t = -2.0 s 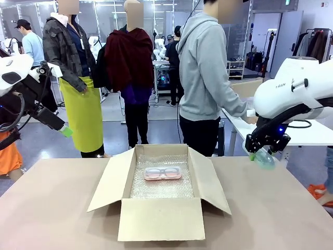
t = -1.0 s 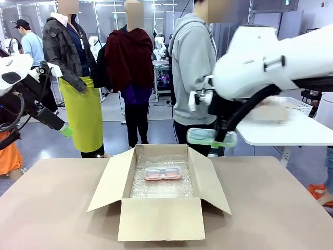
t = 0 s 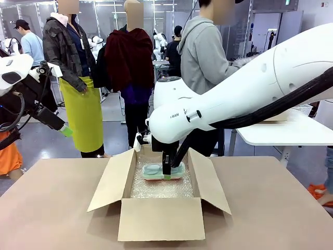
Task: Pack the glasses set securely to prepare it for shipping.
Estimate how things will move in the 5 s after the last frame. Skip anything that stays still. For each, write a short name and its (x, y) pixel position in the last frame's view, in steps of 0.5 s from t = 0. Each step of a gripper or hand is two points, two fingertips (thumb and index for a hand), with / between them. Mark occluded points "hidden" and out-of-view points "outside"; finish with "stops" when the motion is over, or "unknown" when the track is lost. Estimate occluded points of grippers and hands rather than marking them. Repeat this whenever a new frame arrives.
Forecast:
green glasses case: (163, 171) (164, 181) (165, 189) stops
robot's right gripper: (168, 167)/(167, 177) (167, 183)/(166, 194) (169, 180)/(167, 194) (169, 177)/(167, 193) (169, 178)/(166, 193) (169, 178)/(166, 193) (177, 161)/(175, 177) (205, 146)/(200, 162) (263, 148)/(250, 164) (274, 143)/(257, 153) (272, 144)/(256, 155)

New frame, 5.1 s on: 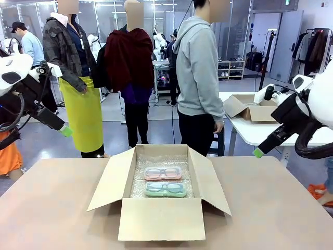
robot's left gripper: (71, 134)/(58, 126) (73, 143)/(59, 138) (85, 161)/(73, 167) (90, 165)/(81, 177) (93, 165)/(85, 178) (93, 165)/(86, 179) (93, 174)/(87, 187) (101, 177)/(97, 191) (110, 174)/(108, 184) (106, 174)/(106, 175) (105, 172)/(105, 173)

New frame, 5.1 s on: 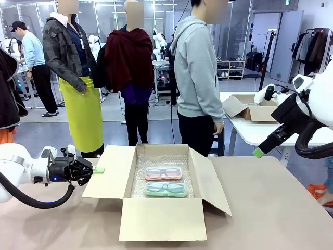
green glasses case: (166, 189) (167, 190) (157, 189) (132, 189) (108, 191) (83, 192) (78, 192) stops
pink glasses case: (163, 173) (164, 173) (155, 173) (133, 173) (111, 175) (88, 175) (83, 176) stops
cardboard box lined with bubble wrap: (161, 187) (162, 187) (150, 187) (123, 187) (97, 189) (72, 190) (67, 190) stops
hand on the left: (220, 132)/(213, 134) (220, 132)/(213, 134) (220, 132)/(213, 134) (220, 131)/(213, 134) (225, 126)/(220, 129) (237, 115)/(237, 119) (239, 110)/(240, 114) (238, 107)/(239, 111) (238, 103)/(238, 108) (232, 94)/(233, 100) (232, 93)/(233, 98)
hand on the right: outside outside outside outside outside (224, 95)/(227, 95) (225, 93)/(228, 92) (227, 90)/(230, 89) (228, 86)/(232, 85) (228, 87)/(231, 86) (240, 90)/(245, 91)
robot's left gripper: (105, 173)/(105, 173) (106, 173)/(106, 173) (98, 171)/(98, 172) (69, 170)/(69, 171) (36, 172)/(36, 172) (9, 173)/(10, 173) (8, 173)/(8, 173) (8, 171)/(8, 175) (3, 164)/(5, 180) outside outside

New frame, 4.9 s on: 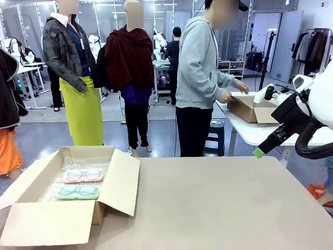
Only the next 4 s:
cardboard box lined with bubble wrap: (255, 107) (252, 98) (238, 111) (203, 148) (184, 168) (168, 182) (165, 185) stops
hand on the left: (232, 94)/(234, 100) (232, 88)/(229, 91) (202, 88)/(204, 97) (170, 105)/(164, 119) (153, 123)/(145, 132) (139, 140)/(132, 143) (153, 141)/(146, 143) (173, 137)/(168, 140) (193, 133)/(189, 137)
hand on the right: (242, 92)/(248, 93) (231, 83)/(236, 83) (237, 99)/(242, 99) (212, 121)/(219, 120) (197, 132)/(204, 133) (187, 139)/(194, 143) (190, 134)/(196, 138) (197, 127)/(201, 129) (203, 119)/(206, 120)
robot's left gripper: outside (30, 120)/(23, 118) (51, 147)/(43, 138) (52, 150)/(45, 141) stops

